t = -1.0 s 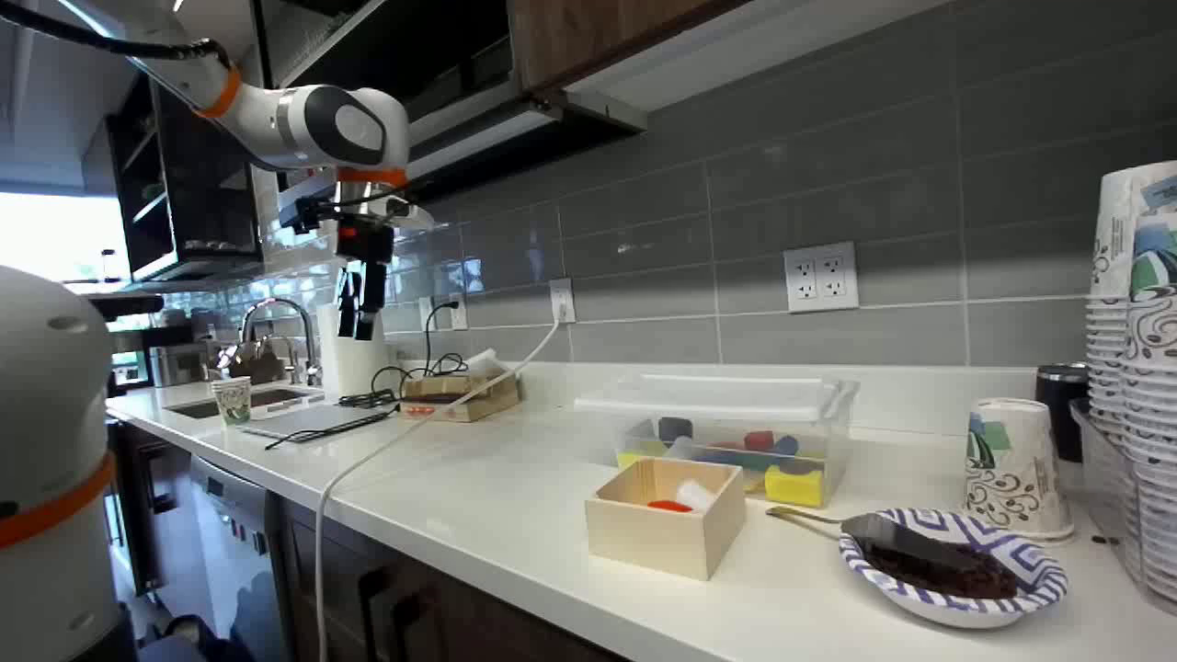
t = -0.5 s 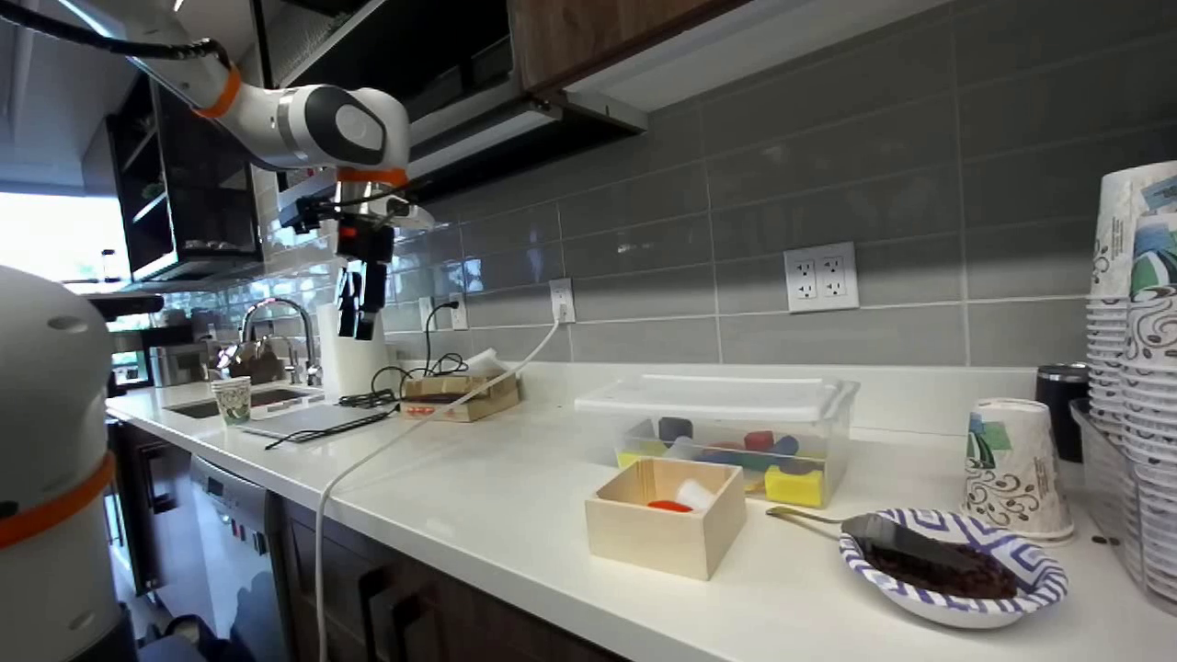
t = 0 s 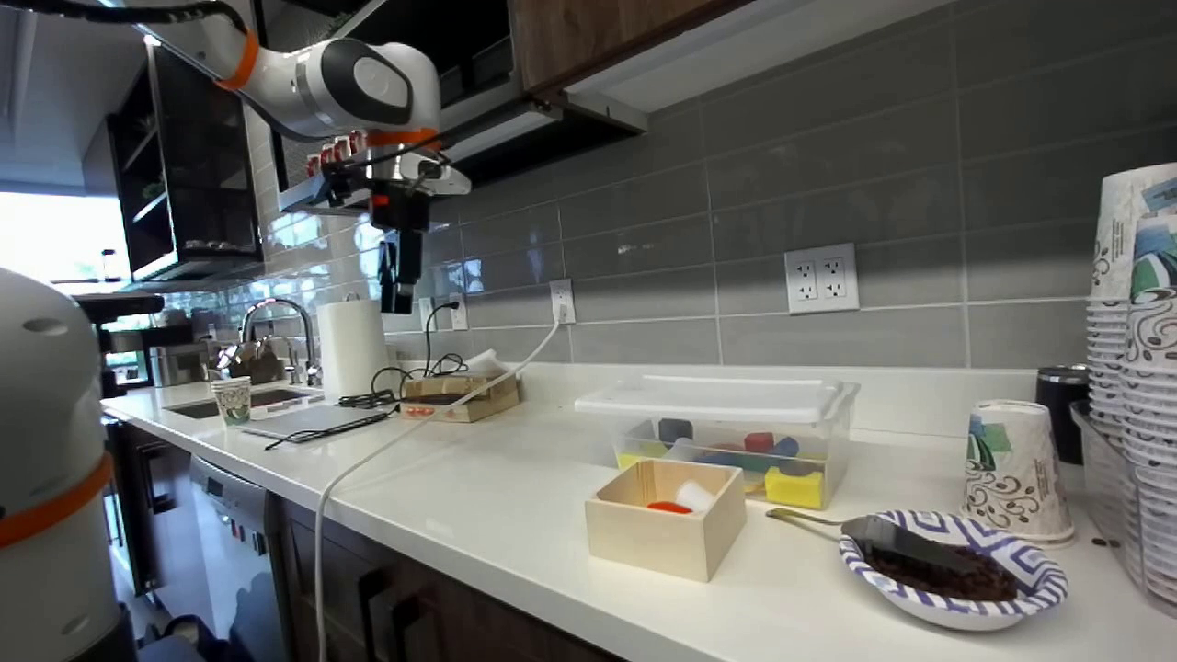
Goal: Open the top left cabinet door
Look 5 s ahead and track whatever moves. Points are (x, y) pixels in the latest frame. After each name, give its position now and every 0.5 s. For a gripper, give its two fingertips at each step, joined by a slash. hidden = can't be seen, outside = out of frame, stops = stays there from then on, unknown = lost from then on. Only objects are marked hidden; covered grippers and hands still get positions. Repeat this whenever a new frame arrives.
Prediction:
gripper: (405, 313)/(391, 312) (449, 221)/(438, 231) (491, 26)/(480, 73) outside outside outside outside outside outside outside outside

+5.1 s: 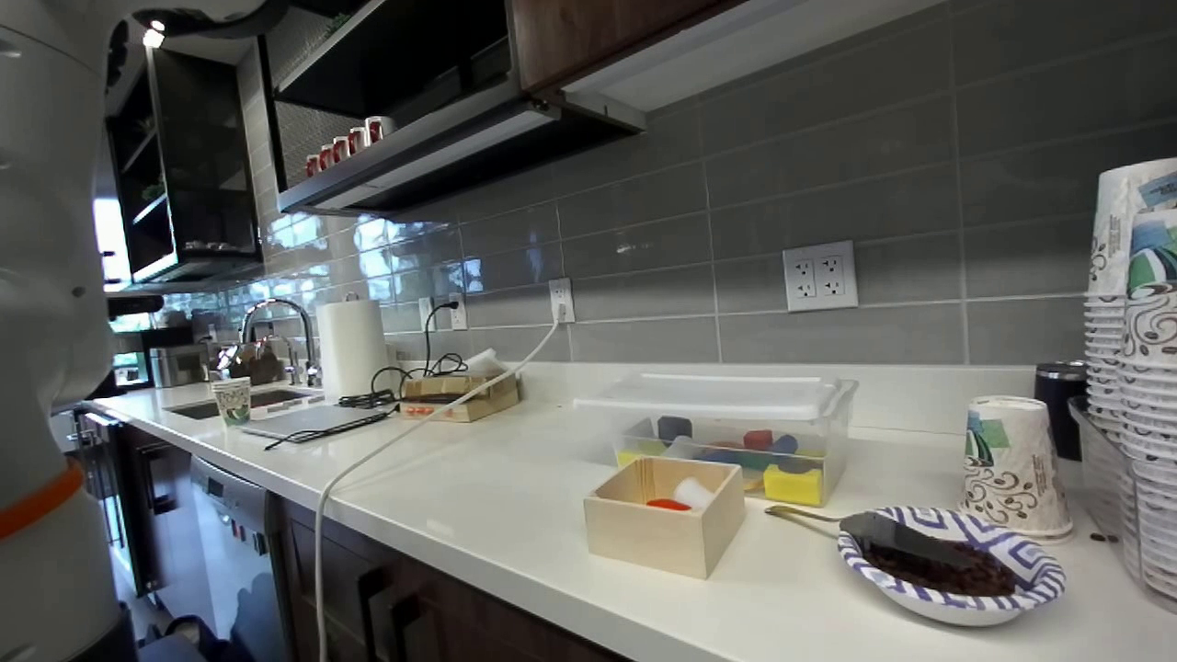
brown wooden cabinet door: (592, 28) (566, 28) (543, 28) (528, 31) (523, 33) (520, 33) (520, 33) (520, 33) (524, 32) (533, 31) (544, 29)

